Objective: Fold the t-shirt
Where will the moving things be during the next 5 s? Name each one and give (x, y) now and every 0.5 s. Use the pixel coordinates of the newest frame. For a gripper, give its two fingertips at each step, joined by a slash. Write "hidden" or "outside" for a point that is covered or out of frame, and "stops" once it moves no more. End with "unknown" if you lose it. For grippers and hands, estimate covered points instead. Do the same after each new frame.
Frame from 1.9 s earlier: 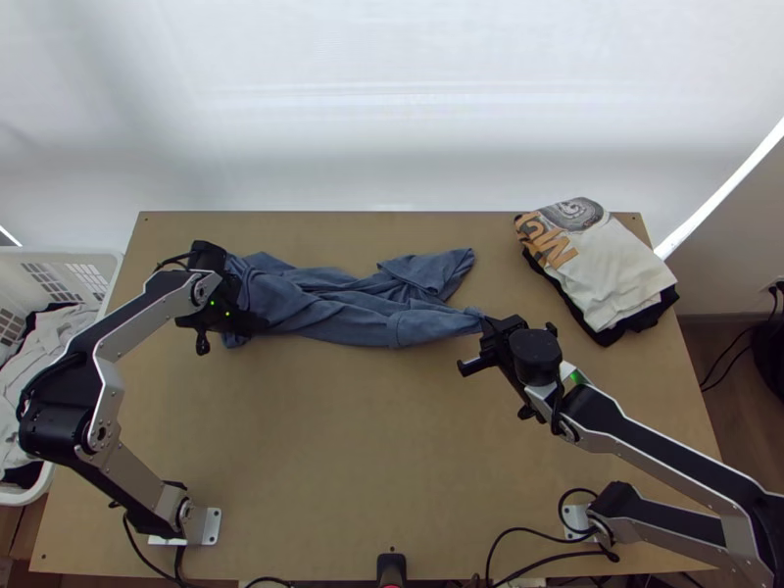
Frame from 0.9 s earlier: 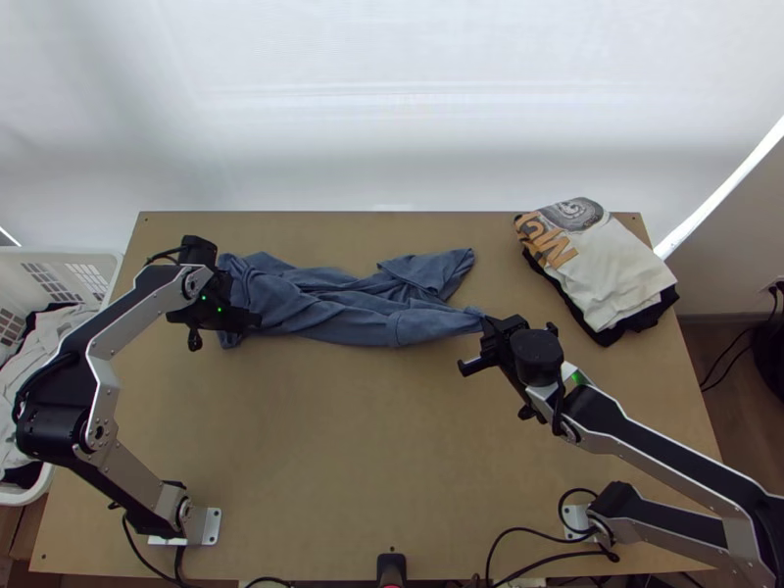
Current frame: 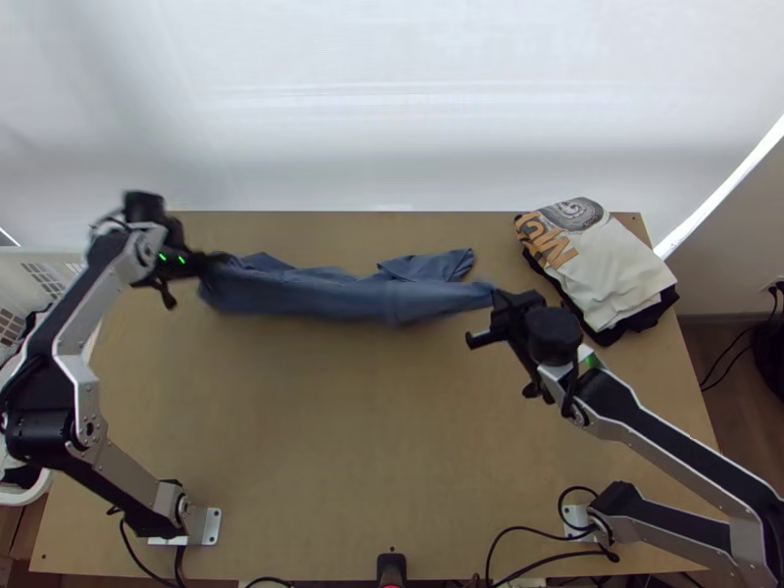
blue t-shirt: (341, 289) (337, 261) (340, 230) (316, 246) (331, 291) (341, 321) stops
robot's left gripper: (202, 262)/(202, 262) (158, 192)/(166, 188) (52, 152)/(98, 119) (17, 157)/(62, 119) (101, 224)/(141, 195) (175, 255)/(204, 237) (222, 238)/(222, 238) (230, 224)/(230, 224) (242, 236)/(242, 236) (235, 227)/(235, 227) (258, 247)/(258, 247)
robot's right gripper: (494, 282)/(494, 282) (506, 219)/(506, 219) (568, 159)/(568, 159) (617, 175)/(617, 175) (542, 251)/(542, 251) (510, 274)/(510, 274) (501, 276)/(501, 276) stops

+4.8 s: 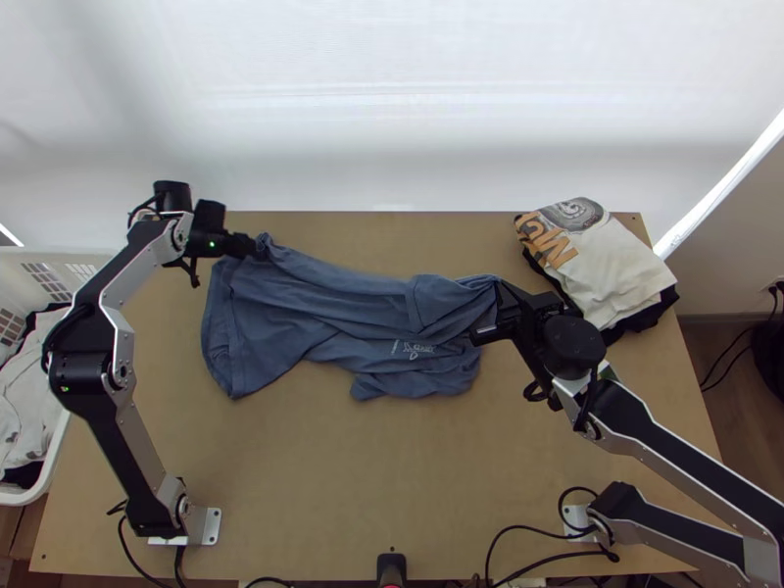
blue t-shirt: (342, 322) (342, 322) (342, 322) (342, 322) (339, 315) (349, 282) (345, 201) (358, 276) (370, 351) (379, 403) (372, 368)
robot's left gripper: (251, 242)/(251, 242) (257, 244)/(257, 244) (252, 247)/(252, 247) (257, 257)/(257, 257) (257, 207)/(257, 207) (198, 148)/(198, 148) (65, 102)/(111, 68) outside/(6, 83) outside/(33, 269) (124, 318)/(163, 297) (169, 278)/(204, 256)
robot's right gripper: (496, 275)/(496, 275) (496, 277)/(496, 277) (496, 278)/(496, 278) (497, 278)/(497, 278) (501, 275)/(501, 275) (542, 209)/(542, 209) (595, 148)/(595, 148) (762, 104)/(762, 104) outside (617, 287)/(617, 287) (560, 252)/(560, 252)

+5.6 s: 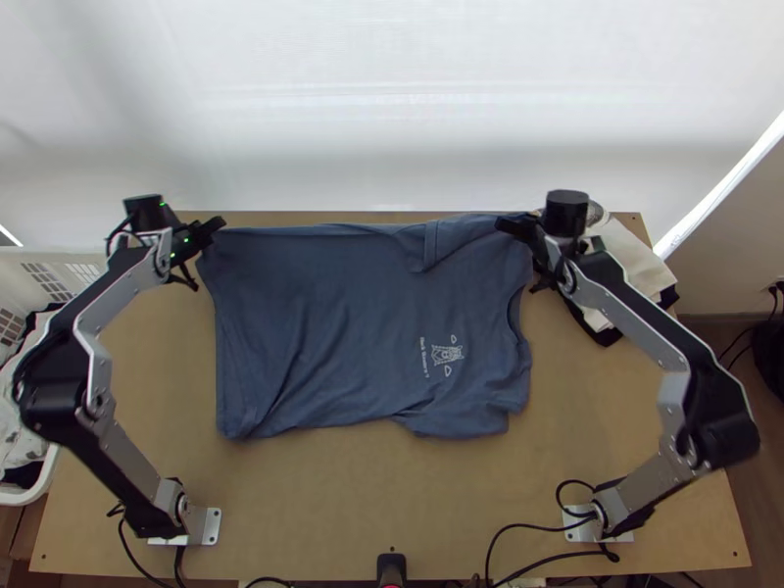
robot's left gripper: (207, 228)/(207, 228) (195, 207)/(195, 207) (177, 230)/(177, 230) (185, 242)/(185, 242) (180, 243)/(180, 243) (180, 244)/(180, 244) (179, 243)/(179, 243) (179, 240)/(179, 240) (196, 300)/(196, 300) (212, 377)/(212, 377) (216, 419)/(216, 419)
robot's right gripper: (530, 211)/(530, 211) (549, 207)/(549, 207) (553, 321)/(553, 321) (535, 385)/(535, 385) (529, 401)/(529, 401) (521, 415)/(521, 415) (515, 410)/(515, 410) (514, 402)/(514, 402) (513, 398)/(513, 398) stops

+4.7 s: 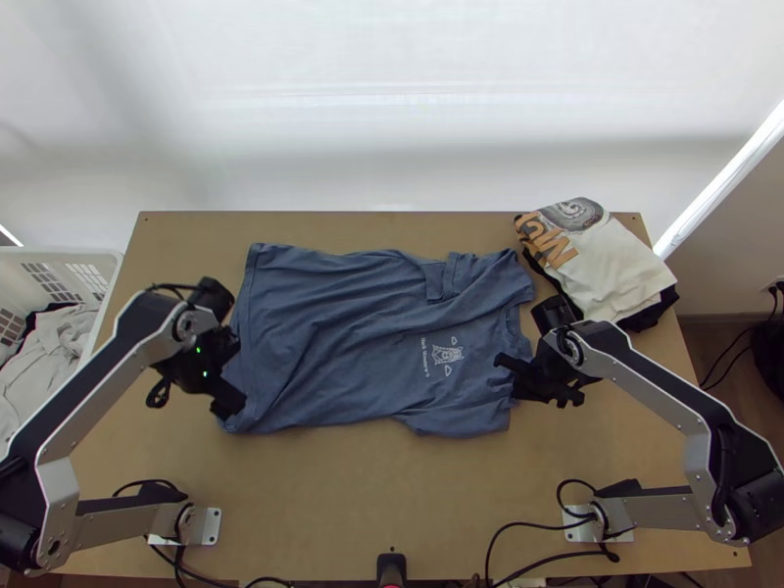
blue t-shirt: (370, 339) (370, 339) (370, 339) (372, 332) (374, 321) (365, 272) (368, 257) (375, 253) (381, 314) (386, 418) (377, 404)
robot's left gripper: (213, 401)/(213, 401) (220, 424)/(220, 424) (229, 430)/(229, 430) (240, 425)/(240, 425) (233, 361)/(233, 361) (181, 244)/(181, 244) (48, 142)/(96, 112) outside outside (99, 314)/(146, 301) (164, 289)/(199, 277)
robot's right gripper: (513, 393)/(513, 393) (513, 392)/(513, 392) (513, 392)/(513, 392) (513, 392)/(513, 392) (531, 343)/(531, 343) (560, 239)/(560, 239) (617, 132)/(617, 132) outside outside (633, 307)/(633, 307) (553, 280)/(553, 280)

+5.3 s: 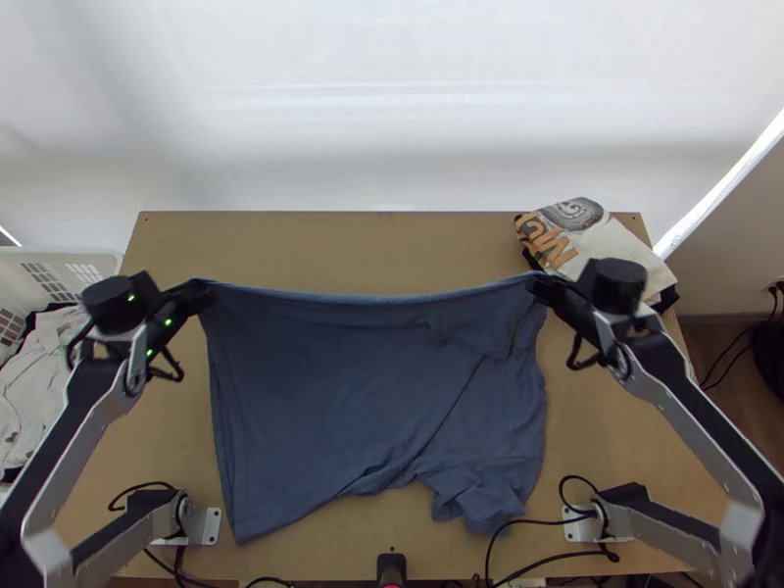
blue t-shirt: (372, 396) (375, 376) (379, 356) (379, 363) (379, 370) (379, 376) stops
robot's left gripper: (182, 284)/(221, 270) (203, 258)/(240, 244) (206, 248)/(242, 233) (231, 277)/(231, 277) (204, 288)/(244, 272) (193, 311)/(233, 294) (222, 320)/(222, 320) (219, 314)/(219, 314) (205, 314)/(205, 314) (206, 328)/(206, 328) (208, 330)/(208, 330)
robot's right gripper: (537, 272)/(537, 272) (521, 249)/(521, 249) (517, 240)/(517, 240) (518, 268)/(518, 268) (513, 291)/(513, 291) (524, 311)/(524, 311) (522, 324)/(522, 324) (529, 327)/(529, 327) (539, 401)/(539, 401) (539, 430)/(539, 430) (526, 430)/(526, 430)

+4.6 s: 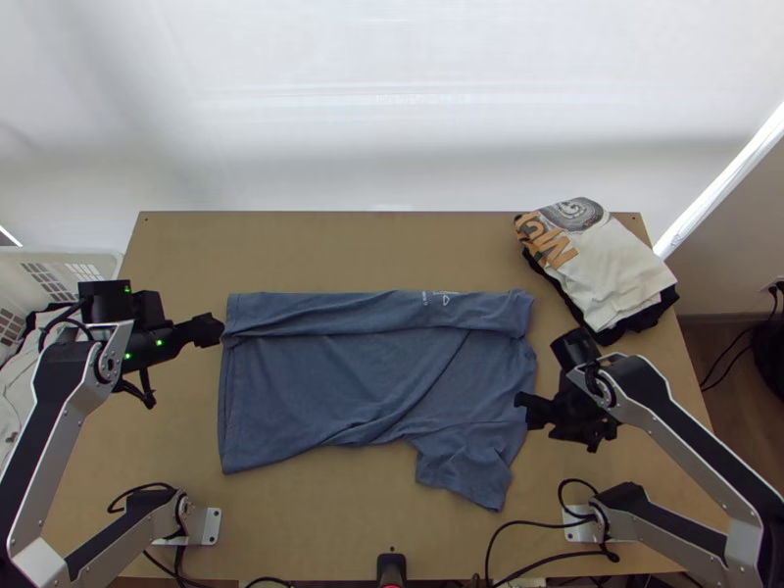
blue t-shirt: (379, 379) (379, 379) (379, 379) (379, 379) (379, 379) (379, 379) (379, 379) (379, 377) (380, 373) (379, 360) (378, 346)
robot's left gripper: (206, 329)/(206, 329) (208, 331)/(208, 331) (215, 381)/(215, 381) (216, 433)/(216, 433) (215, 457)/(215, 457) (224, 463)/(224, 463) (229, 472)/(229, 472) (227, 465)/(227, 465) (230, 413)/(230, 413) (203, 357)/(247, 362) (213, 326)/(220, 326)
robot's right gripper: (536, 428)/(536, 428) (524, 431)/(524, 431) (519, 433)/(519, 433) (517, 433)/(517, 433) (517, 433)/(517, 433) (518, 433)/(518, 433) (520, 431)/(520, 431) (519, 425)/(519, 425) (520, 413)/(520, 413) (524, 366)/(524, 366) (534, 333)/(534, 333)

